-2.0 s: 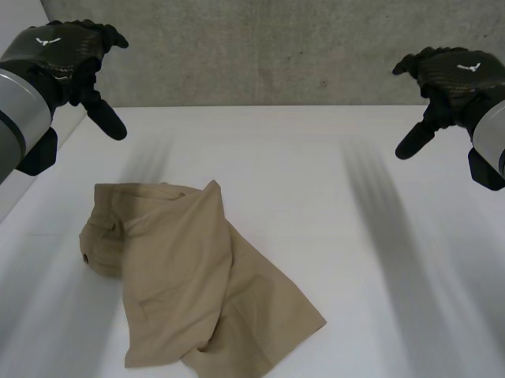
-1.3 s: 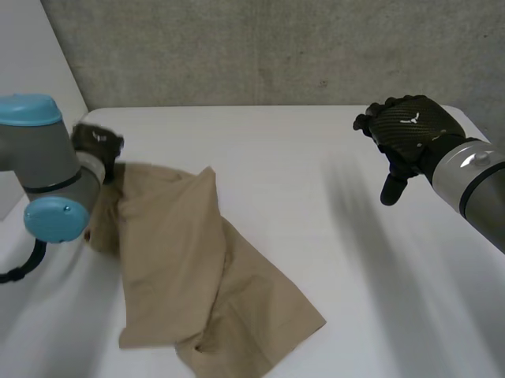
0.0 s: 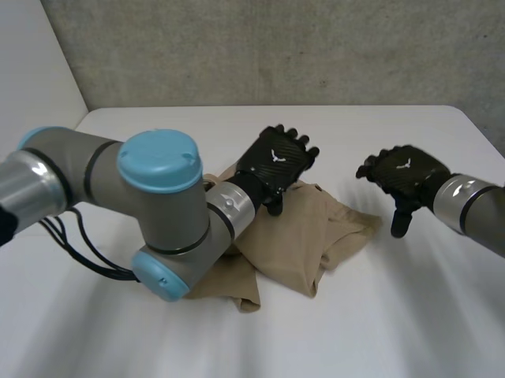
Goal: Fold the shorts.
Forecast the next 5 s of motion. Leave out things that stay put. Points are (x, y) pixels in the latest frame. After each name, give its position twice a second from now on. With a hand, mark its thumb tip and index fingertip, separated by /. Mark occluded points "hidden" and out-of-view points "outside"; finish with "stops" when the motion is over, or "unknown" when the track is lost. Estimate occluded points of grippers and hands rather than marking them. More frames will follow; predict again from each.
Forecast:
khaki shorts: (256, 235) (256, 235) (251, 229) (264, 197) (242, 137) (234, 129) (239, 207) (239, 200) (238, 174) (237, 147) (240, 99)
left black-gloved robot hand: (275, 212)/(316, 151) (286, 231)/(322, 197) (256, 195)/(280, 158) (147, 181)/(161, 137) (149, 60)/(151, 34) (149, 169)/(150, 121) (165, 255)/(174, 211) (174, 223)/(185, 172) outside outside outside
right black-gloved robot hand: (397, 234)/(358, 175) (368, 257)/(342, 213) (373, 205)/(362, 183) (384, 144)/(367, 112) (345, 70)/(331, 38) (340, 163)/(322, 126) (348, 257)/(326, 224) (353, 264)/(331, 229) outside outside outside

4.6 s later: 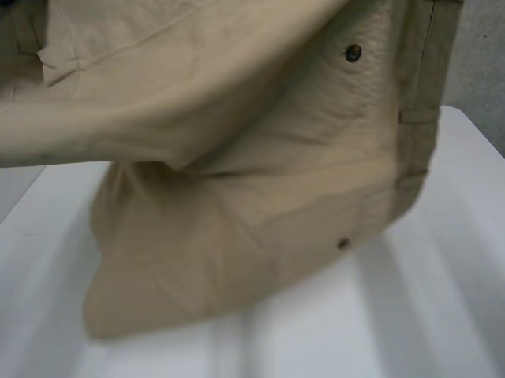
khaki shorts: (237, 142) (241, 88) (246, 109) (251, 180) (254, 211) (255, 209) (259, 204) (262, 240) (244, 165) (232, 104) (259, 205)
left black-gloved robot hand: outside outside outside (165, 217)/(175, 163) (174, 268)/(188, 223) (179, 295)/(194, 258) (163, 273)/(178, 237) (147, 301)/(165, 264) (135, 217)/(146, 175) (129, 153)/(134, 107) (138, 273)/(155, 231)
right black-gloved robot hand: outside outside outside (354, 238)/(338, 206) (354, 241)/(337, 208) (353, 244)/(336, 211) (361, 242)/(342, 209) (374, 285)/(348, 256) (364, 221)/(342, 189) (352, 165)/(336, 130) (361, 251)/(339, 220)

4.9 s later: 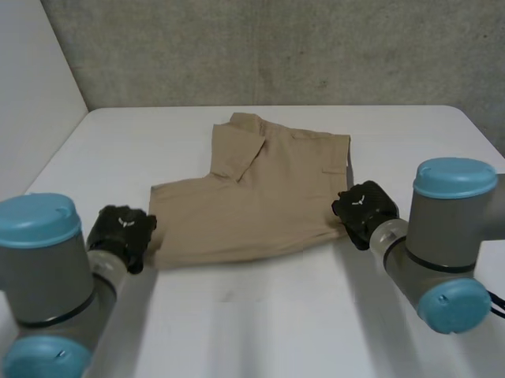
khaki shorts: (256, 198) (275, 230) (279, 235) (277, 242) (274, 252) (271, 262) (271, 262) (270, 252) stops
left black-gloved robot hand: (140, 266)/(153, 228) (133, 302)/(161, 243) (158, 330)/(185, 271) (166, 313)/(197, 251) (169, 286)/(204, 218) (230, 189)/(262, 136) (245, 217)/(273, 190) (193, 212)/(216, 187) (189, 197)/(215, 160) (184, 211)/(208, 179) (174, 214)/(195, 183)
right black-gloved robot hand: (357, 243)/(336, 212) (378, 281)/(353, 251) (384, 282)/(358, 246) (387, 293)/(361, 257) (391, 309)/(364, 275) (389, 321)/(361, 291) (389, 318)/(362, 287) stops

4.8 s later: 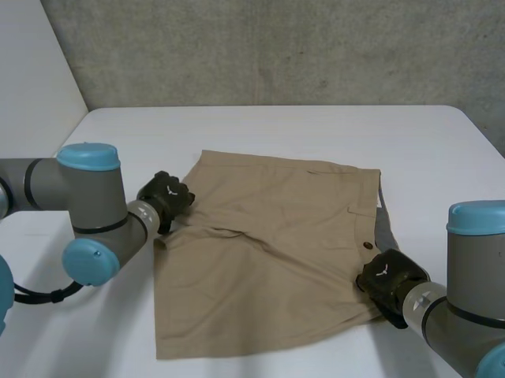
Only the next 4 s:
khaki shorts: (267, 252) (267, 252) (267, 252) (267, 252) (272, 246) (275, 235) (282, 248) (287, 240) (290, 218)
left black-gloved robot hand: (170, 227)/(192, 202) (179, 194)/(200, 154) (173, 216)/(191, 191) (157, 228)/(184, 183) (189, 356)/(216, 290) (183, 314)/(200, 260) (140, 339)/(169, 283) (173, 208)/(189, 167) (211, 170)/(222, 118)
right black-gloved robot hand: (387, 316)/(360, 285) (387, 316)/(359, 285) (387, 316)/(359, 285) (387, 310)/(361, 278) (387, 275)/(365, 239) (389, 269)/(367, 232) (422, 312)/(390, 276) (405, 240)/(378, 206) (368, 192)/(357, 154)

